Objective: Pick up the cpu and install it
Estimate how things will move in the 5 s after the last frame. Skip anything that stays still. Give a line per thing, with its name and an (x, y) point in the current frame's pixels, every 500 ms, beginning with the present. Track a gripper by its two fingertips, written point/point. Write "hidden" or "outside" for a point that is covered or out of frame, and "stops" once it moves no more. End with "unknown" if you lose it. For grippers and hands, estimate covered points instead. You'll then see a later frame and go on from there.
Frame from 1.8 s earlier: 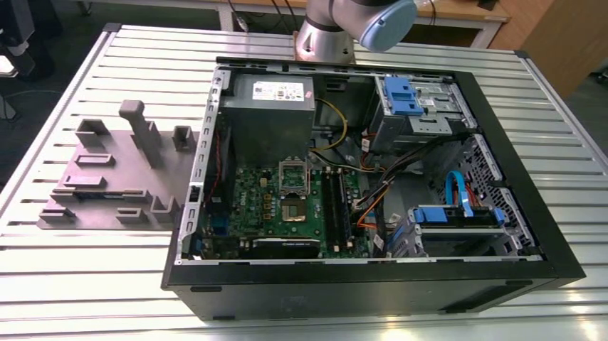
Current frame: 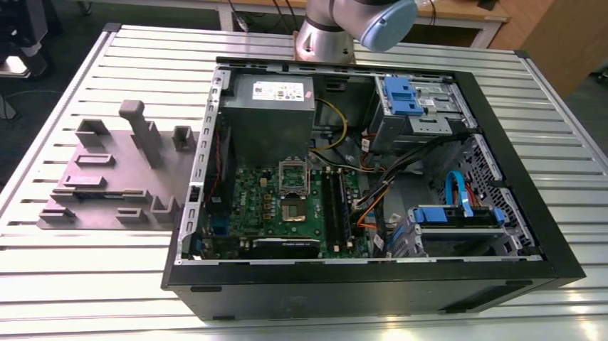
square silver CPU: (12, 66) (15, 67) (18, 67) (20, 67) (23, 67) (25, 67) (27, 67) (29, 67) (31, 67) stops
gripper: (40, 79)/(7, 77) (43, 79)/(10, 77) (46, 79)/(13, 77) (49, 79)/(16, 77) (51, 79)/(18, 78) (52, 79)/(19, 78) (54, 79)/(21, 78) (56, 79)/(23, 78) (57, 79)/(24, 78) stops

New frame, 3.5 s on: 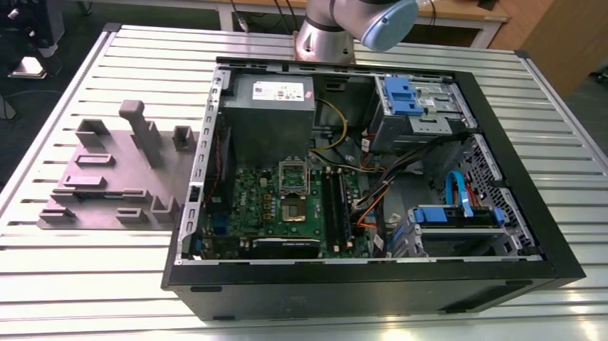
square silver CPU: (29, 67) (31, 67) (33, 67) (35, 67) (37, 67) (39, 68) (41, 68) (43, 68) (46, 68) stops
gripper: (56, 79)/(23, 78) (57, 79)/(24, 78) (60, 79)/(27, 78) (62, 79)/(29, 78) (64, 79)/(31, 78) (66, 79)/(33, 78) (68, 79)/(35, 78) (70, 79)/(37, 78) (72, 79)/(39, 78) stops

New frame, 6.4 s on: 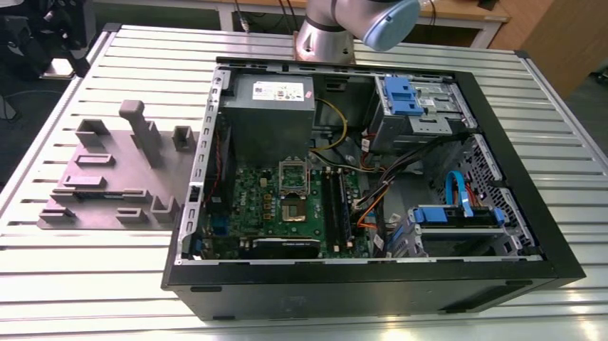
square silver CPU: (58, 68) (61, 68) (63, 68) (66, 68) (69, 69) (72, 69) (76, 69) (81, 69) (86, 69) (91, 69) (95, 69)
gripper: (84, 80)/(52, 78) (87, 80)/(54, 78) (89, 80)/(56, 78) (91, 80)/(59, 78) (94, 80)/(62, 79) (97, 80)/(64, 79) (102, 80)/(69, 79) (107, 80)/(75, 79) (114, 80)/(82, 79) (117, 80)/(85, 79) (120, 81)/(88, 79)

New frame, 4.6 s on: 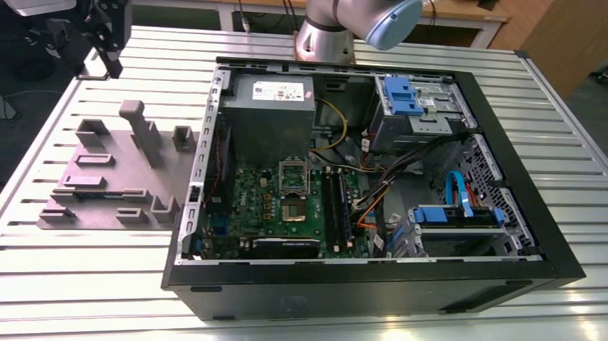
square silver CPU: (92, 69) (95, 69) (97, 69) (99, 69) (101, 70) (104, 72) (108, 73) (113, 74) (113, 74) (113, 74) (119, 74)
gripper: (117, 80)/(85, 79) (121, 81)/(89, 79) (122, 81)/(90, 79) (123, 81)/(91, 79) (128, 81)/(96, 80) (128, 83)/(96, 82) (133, 84)/(101, 83) (138, 85)/(106, 83) stops

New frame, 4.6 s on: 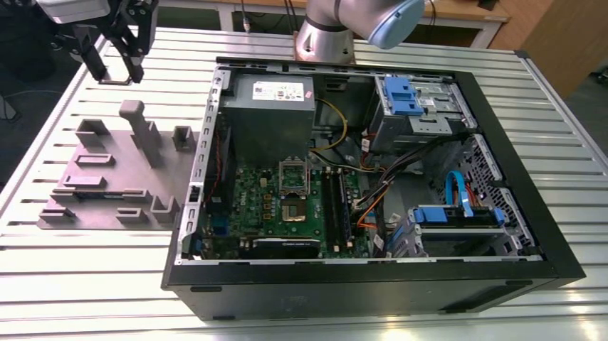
square silver CPU: (113, 74) (121, 74) (126, 79) (127, 90) (140, 96) (160, 98) (181, 100) (200, 100) (219, 101) (238, 103) (257, 105)
gripper: (139, 85)/(107, 83) (144, 85)/(112, 84) (149, 90)/(117, 88) (146, 103)/(113, 102) (163, 107)/(130, 105) (183, 108)/(150, 106) (202, 108)/(170, 107) (221, 109)/(189, 107) (240, 109)/(208, 108) (258, 110)/(227, 109) (276, 112)/(246, 110)

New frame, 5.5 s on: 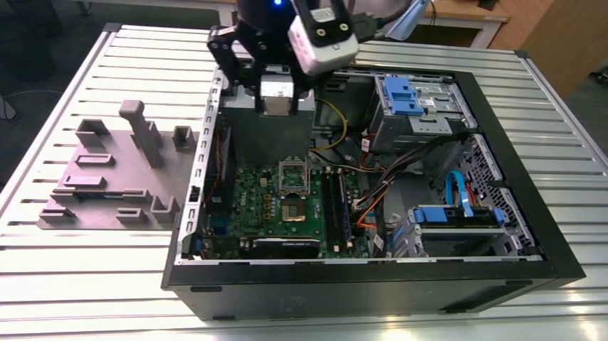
square silver CPU: (276, 106) (286, 109) (296, 113) (306, 116) (315, 120) (317, 120) (317, 120) (317, 121) (316, 124) (316, 130) (315, 134)
gripper: (294, 113)/(264, 112) (312, 115)/(282, 113) (328, 117)/(299, 116) (333, 124)/(303, 123) (333, 127)/(303, 126) (333, 127)/(303, 126) (333, 127)/(303, 126) (333, 127)/(303, 126) (333, 130)/(303, 129) (332, 136)/(303, 135) (332, 141)/(303, 140)

